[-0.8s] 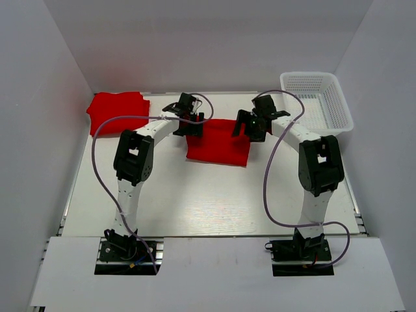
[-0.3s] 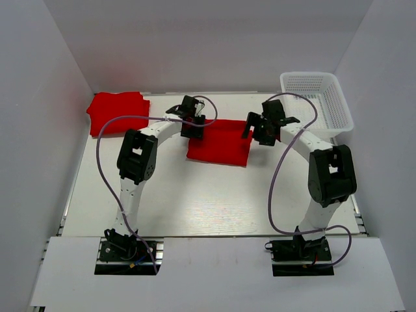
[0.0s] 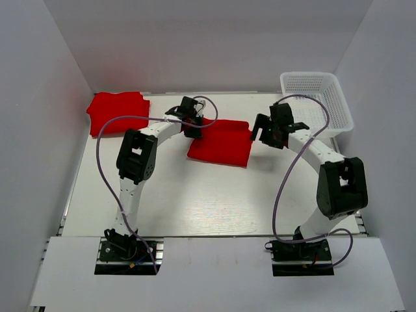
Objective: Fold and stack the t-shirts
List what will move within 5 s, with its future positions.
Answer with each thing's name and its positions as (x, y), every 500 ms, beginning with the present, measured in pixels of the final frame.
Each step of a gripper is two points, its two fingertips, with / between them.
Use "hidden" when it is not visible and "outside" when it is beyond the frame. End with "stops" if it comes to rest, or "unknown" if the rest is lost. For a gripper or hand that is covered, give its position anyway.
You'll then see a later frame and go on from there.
folded red t-shirt: (220, 142) (202, 132) (173, 118) (156, 107) (140, 101) (132, 102) (123, 105) (119, 109) stops
robot's left gripper: (201, 138)/(202, 138) (189, 121)/(190, 121) (164, 93)/(165, 93) (146, 83)/(147, 84) (135, 77)/(136, 77) (119, 80)/(120, 80) (104, 88)/(105, 88) (97, 97)/(98, 97) (79, 95)/(100, 96) (113, 104)/(136, 99) (165, 166)/(187, 166)
robot's right gripper: (252, 138)/(270, 143) (269, 144)/(288, 151) (273, 148)/(293, 155) (277, 146)/(297, 154) (276, 145)/(296, 153) (275, 138)/(295, 146) (274, 135)/(294, 142) (274, 135)/(295, 141) (275, 133)/(296, 140) (276, 141)/(297, 148) (268, 165)/(287, 171)

